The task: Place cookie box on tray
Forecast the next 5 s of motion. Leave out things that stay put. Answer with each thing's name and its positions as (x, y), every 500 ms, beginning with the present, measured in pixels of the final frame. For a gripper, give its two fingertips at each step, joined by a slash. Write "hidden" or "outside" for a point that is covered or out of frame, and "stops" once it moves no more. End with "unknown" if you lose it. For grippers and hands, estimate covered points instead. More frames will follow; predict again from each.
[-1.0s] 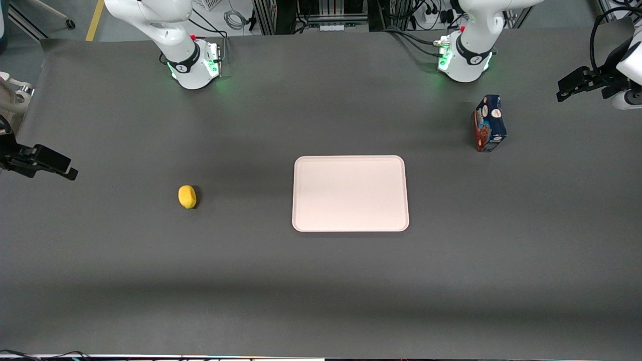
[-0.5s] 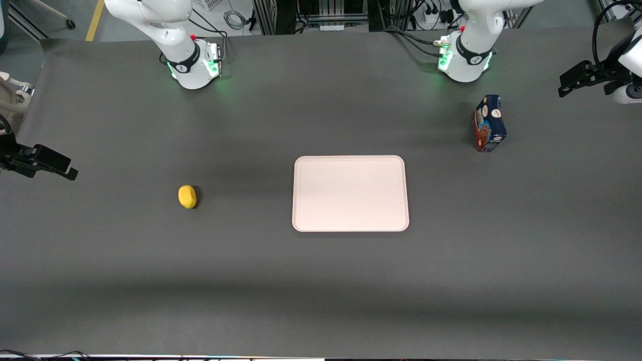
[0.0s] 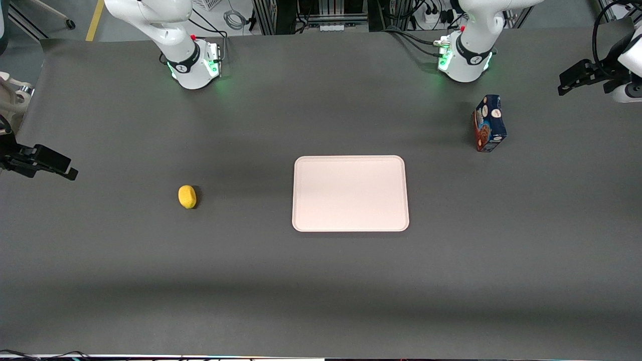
blue cookie box: (488, 123) (488, 123) (488, 123) (488, 123) (490, 124) (494, 124) (507, 127) (532, 126) (482, 133) (408, 170) (396, 186)
right gripper: (559, 87)/(560, 94) (565, 58)/(566, 65) (538, 60)/(540, 68) (504, 100)/(506, 108) (489, 115)/(491, 123) (489, 119)/(491, 129) (499, 124)/(501, 135) (525, 123)/(528, 135) (476, 134)/(479, 147) (403, 174)/(407, 183) (390, 190)/(396, 195)

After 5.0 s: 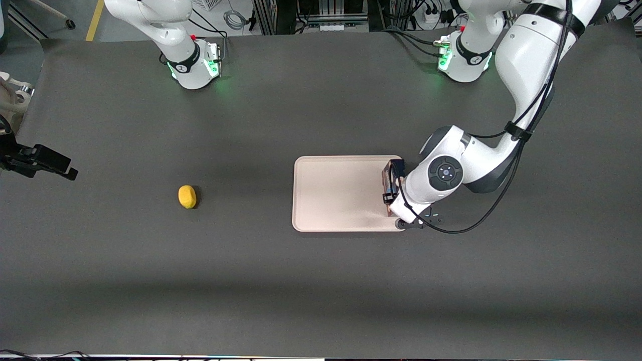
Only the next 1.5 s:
right gripper: (389, 191)/(395, 196) (385, 195)/(389, 202) (450, 150)/(453, 159) (547, 89)/(549, 97)

